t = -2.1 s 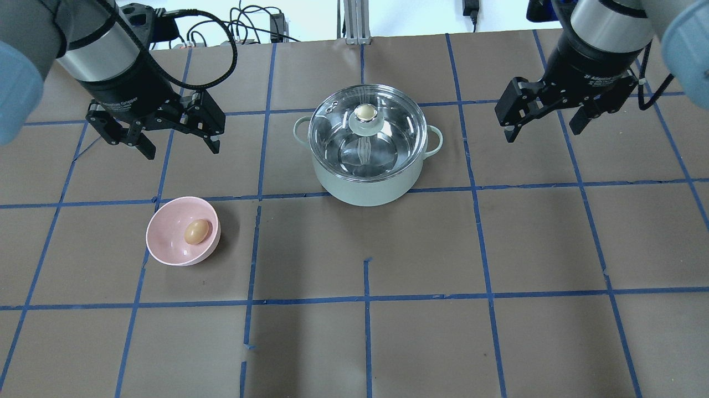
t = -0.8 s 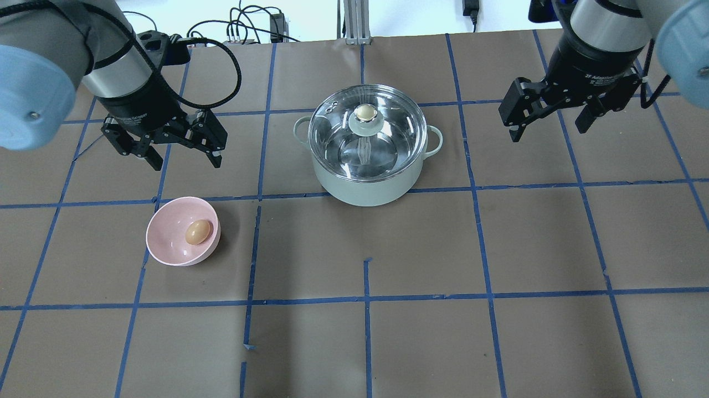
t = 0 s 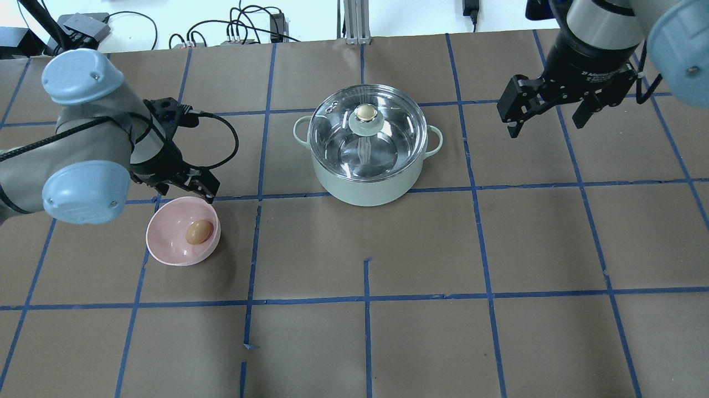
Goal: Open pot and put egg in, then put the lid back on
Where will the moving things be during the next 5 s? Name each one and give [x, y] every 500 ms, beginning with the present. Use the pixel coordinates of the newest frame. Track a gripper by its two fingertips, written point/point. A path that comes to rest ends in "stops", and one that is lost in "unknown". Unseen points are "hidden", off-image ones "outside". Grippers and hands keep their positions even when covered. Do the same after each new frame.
robot's left gripper: [169, 192]/[211, 199] [173, 206]/[213, 215] [165, 204]/[204, 214] [167, 217]/[204, 224] [172, 221]/[208, 229] [166, 224]/[202, 231] [168, 224]/[204, 232] [171, 225]/[206, 232] [179, 224]/[213, 232] stops
robot's right gripper: [515, 132]/[576, 124] [512, 133]/[572, 125] [510, 133]/[570, 126] [510, 134]/[570, 127] [510, 135]/[569, 128] [509, 135]/[569, 128] [512, 134]/[571, 128] [514, 132]/[574, 125] [503, 121]/[564, 117] [415, 89]/[472, 87] [350, 95]/[400, 95]

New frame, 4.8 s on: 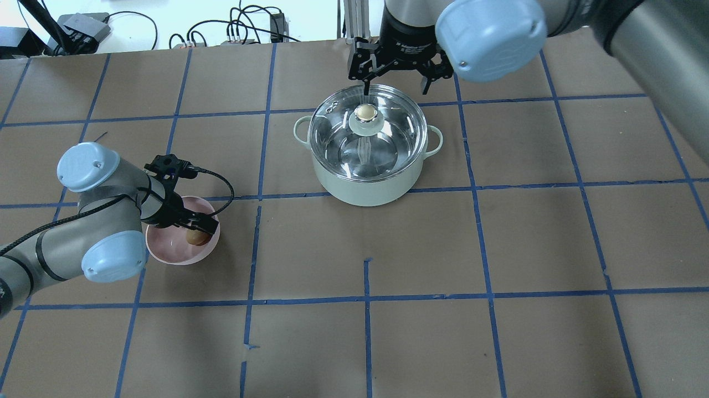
brown egg: [197, 234] [197, 233] [197, 233] [198, 232] [197, 223] [187, 210] [175, 194] [180, 172] [222, 141] [283, 121] [319, 116]
glass pot lid with knob: [368, 132] [368, 132] [368, 132] [368, 132] [368, 132] [368, 131] [369, 128] [385, 115] [441, 93] [512, 97] [537, 112]
robot's left gripper: [182, 223]/[215, 231] [184, 223]/[215, 231] [194, 227]/[212, 231] [195, 225]/[213, 230] [193, 215]/[212, 219] [184, 204]/[203, 209] [173, 191]/[192, 195] [172, 164]/[194, 166] [213, 140]/[236, 140] [281, 117]/[303, 115] [323, 113]/[344, 111]
robot's right gripper: [369, 90]/[422, 90] [338, 102]/[384, 102] [347, 113]/[391, 112] [352, 119]/[392, 118] [349, 111]/[388, 110] [353, 113]/[384, 112] [356, 113]/[381, 112] [365, 96]/[390, 95] [427, 65]/[455, 63] [519, 68]/[549, 65] [530, 90]/[561, 87]

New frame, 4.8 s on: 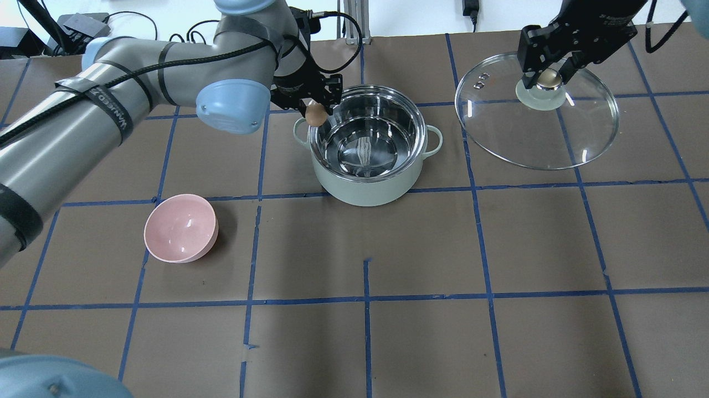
brown egg: [316, 114] [325, 119] [334, 124] [340, 131] stops
glass pot lid with knob: [537, 111] [536, 114] [536, 118] [535, 121] [528, 116] [458, 112] [400, 119] [365, 135] [363, 137] [364, 135] [365, 129]
robot's left gripper: [308, 112]/[330, 110] [333, 117]/[354, 114] [331, 114]/[352, 112] [325, 109]/[357, 106] [306, 88]/[350, 82] [230, 105]/[280, 94] [156, 119]/[215, 112] [142, 127]/[206, 121] [140, 131]/[204, 127] [116, 126]/[183, 125] [124, 128]/[188, 126]
robot's right gripper: [529, 83]/[560, 80] [530, 93]/[561, 89] [528, 93]/[559, 90] [528, 94]/[559, 90] [523, 91]/[554, 87] [457, 83]/[487, 81] [375, 98]/[402, 96] [353, 116]/[378, 114] [351, 118]/[375, 114] [353, 119]/[376, 115] [354, 110]/[378, 106]

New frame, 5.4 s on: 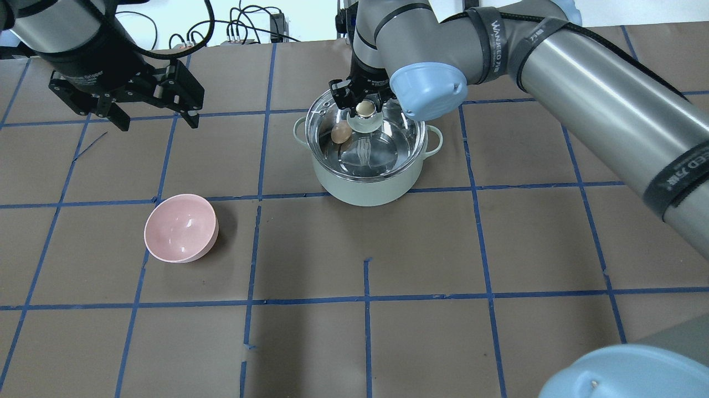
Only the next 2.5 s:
robot's right gripper: [355, 112]/[378, 108] [355, 112]/[381, 107] [355, 105]/[393, 98] [445, 65]/[496, 61] [509, 106]/[568, 101] [511, 127]/[571, 121]

